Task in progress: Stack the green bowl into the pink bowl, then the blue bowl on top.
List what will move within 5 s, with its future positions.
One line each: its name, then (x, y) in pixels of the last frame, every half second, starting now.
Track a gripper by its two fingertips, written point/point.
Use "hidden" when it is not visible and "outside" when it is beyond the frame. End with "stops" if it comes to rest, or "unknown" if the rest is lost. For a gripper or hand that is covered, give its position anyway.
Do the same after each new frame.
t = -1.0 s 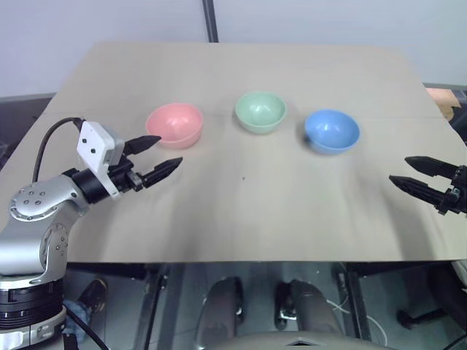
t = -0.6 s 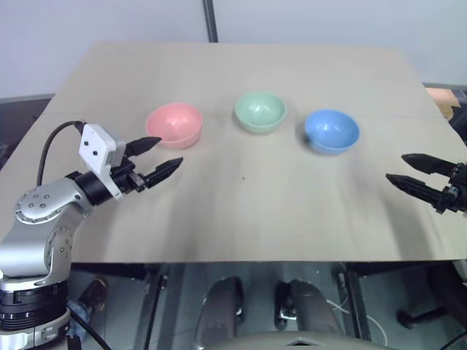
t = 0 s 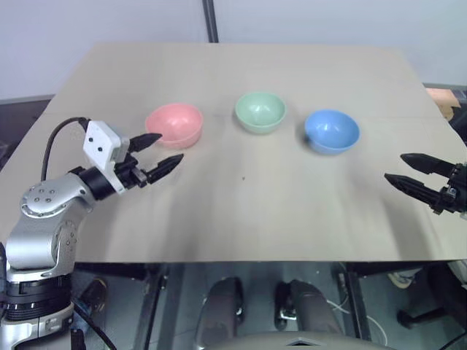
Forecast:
pink bowl: (175, 125) (178, 125) (176, 124) (193, 125) (257, 177) (252, 177) (252, 177) (250, 177) (246, 178) stops
green bowl: (260, 112) (260, 112) (260, 112) (260, 112) (260, 112) (260, 112) (260, 112) (259, 112) (254, 112) stops
blue bowl: (332, 131) (332, 131) (332, 131) (332, 131) (332, 131) (332, 131) (332, 131) (330, 131) (325, 131) stops
left gripper: (163, 135)/(184, 154) (174, 125)/(192, 145) (190, 136)/(207, 154) (205, 140)/(212, 147) (252, 201)/(252, 209) (261, 183)/(251, 211) (217, 131)/(224, 160) (163, 137)/(184, 161) (155, 141)/(178, 163) (158, 145)/(181, 167) (159, 144)/(181, 167)
right gripper: (400, 155)/(384, 174) (396, 151)/(379, 171) (399, 152)/(381, 173) (401, 156)/(382, 176) (401, 154)/(382, 174) (401, 154)/(381, 174) (397, 150)/(377, 171) (355, 132)/(339, 154) (298, 118)/(284, 141) (263, 115)/(258, 133) (253, 120)/(250, 141)

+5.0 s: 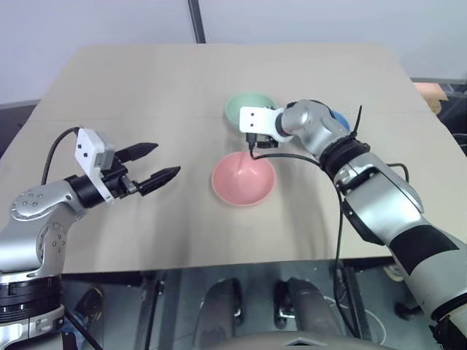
pink bowl: (243, 179) (243, 179) (243, 179) (243, 179) (243, 179) (243, 179) (243, 179) (243, 179) (246, 178) (252, 176) (257, 174)
green bowl: (250, 113) (255, 109) (243, 104) (247, 96) (245, 129) (244, 161) (243, 174) (243, 174) (247, 173) (255, 171) (262, 168)
blue bowl: (323, 130) (323, 130) (323, 130) (323, 130) (323, 130) (323, 130) (322, 130) (322, 130) (313, 136) (293, 148) (273, 160)
left gripper: (159, 144)/(181, 167) (158, 147)/(181, 169) (162, 146)/(184, 169) (174, 151)/(188, 179) (180, 148)/(191, 177) (186, 145)/(194, 175) (189, 142)/(196, 172) (188, 132)/(196, 162) (189, 134)/(197, 164) (192, 140)/(198, 170) (194, 146)/(198, 177)
right gripper: (253, 120)/(250, 141) (256, 122)/(255, 131) (249, 120)/(247, 131) (255, 125)/(252, 136) (275, 120)/(269, 143) (294, 115)/(286, 150) (314, 118)/(304, 150) (316, 135)/(311, 156) (306, 150)/(303, 160) (288, 162)/(285, 175) (271, 175)/(268, 189)

